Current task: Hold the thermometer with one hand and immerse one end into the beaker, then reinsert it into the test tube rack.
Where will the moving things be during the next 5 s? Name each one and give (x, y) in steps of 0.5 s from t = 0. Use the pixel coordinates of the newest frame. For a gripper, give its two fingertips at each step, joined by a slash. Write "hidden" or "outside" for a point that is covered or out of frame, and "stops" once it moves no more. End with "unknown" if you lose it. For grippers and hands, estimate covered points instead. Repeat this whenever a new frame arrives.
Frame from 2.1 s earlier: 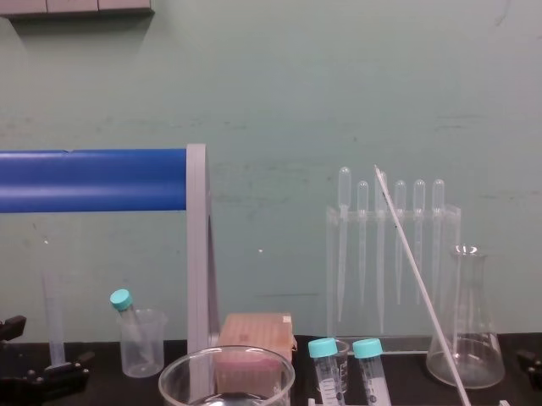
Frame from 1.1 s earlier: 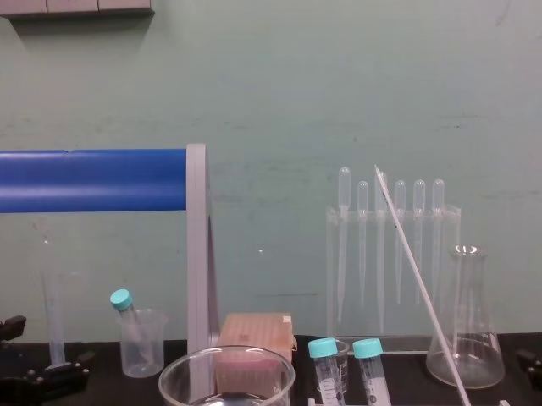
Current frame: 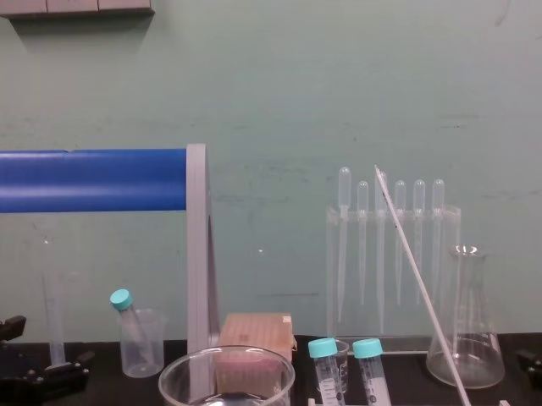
right gripper: (521, 360)/(540, 326) (519, 269)/(540, 251) (472, 176)/(519, 168) (398, 175)/(460, 171) (369, 212)/(428, 209) (356, 238)/(414, 236) (353, 245)/(411, 243) (355, 246)/(409, 244) (364, 246)/(400, 244) (377, 245)/(390, 244) (381, 245)/(387, 244)

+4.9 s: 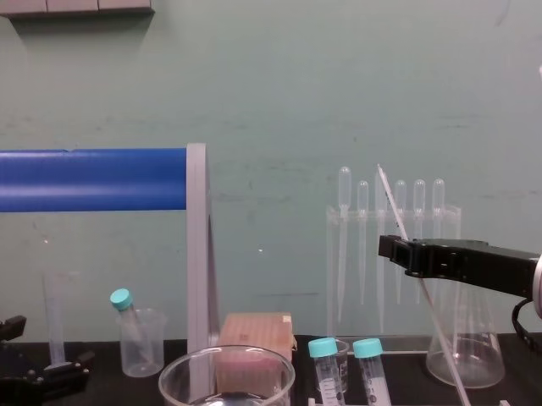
glass thermometer with red bulb: (440, 334) (441, 332) (433, 252) (388, 183) (317, 121) (261, 129) (213, 184) (211, 226) (207, 252) (210, 259) (210, 258)
right gripper: (381, 246)/(386, 244) (383, 243)/(388, 241) (382, 161)/(387, 160) (345, 90)/(350, 89) (283, 26)/(288, 25) (225, 23)/(230, 23) (169, 62)/(174, 61) (162, 134)/(168, 132) (158, 162)/(164, 158) (164, 167)/(170, 164) (163, 166)/(169, 162)

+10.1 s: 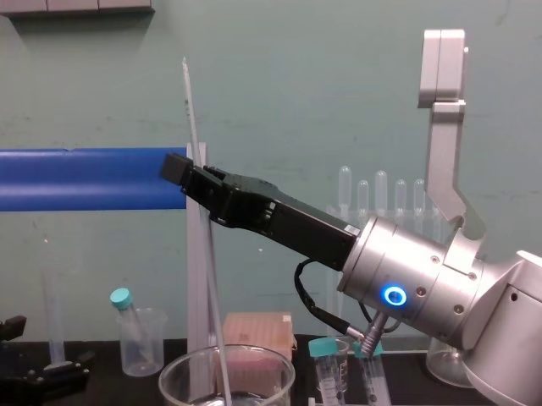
glass thermometer with red bulb: (210, 258) (210, 258) (210, 258) (210, 254) (216, 216) (273, 106) (421, 51) (511, 118) (508, 193) (490, 220) (480, 249)
right gripper: (163, 166)/(169, 162) (163, 166)/(169, 162) (163, 166)/(169, 162) (163, 162)/(169, 159) (174, 118)/(180, 115) (210, 5)/(216, 3) outside (486, 16)/(492, 15) (479, 87)/(485, 84) (455, 129)/(461, 126) (442, 159)/(448, 156)

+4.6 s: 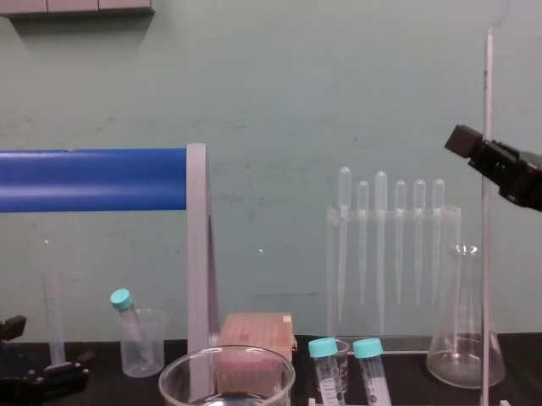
glass thermometer with red bulb: (486, 226) (478, 254) (470, 283) (464, 306) (465, 308) (460, 311) (444, 323) (432, 333) stops
right gripper: (451, 137)/(456, 134) (440, 165)/(446, 162) (429, 192)/(435, 189) (421, 214)/(427, 211) (420, 215)/(428, 212) (413, 214)/(432, 211) (406, 213)/(437, 211) (411, 219)/(448, 217) (460, 250)/(484, 244) (510, 281)/(520, 271) (539, 299)/(540, 288)

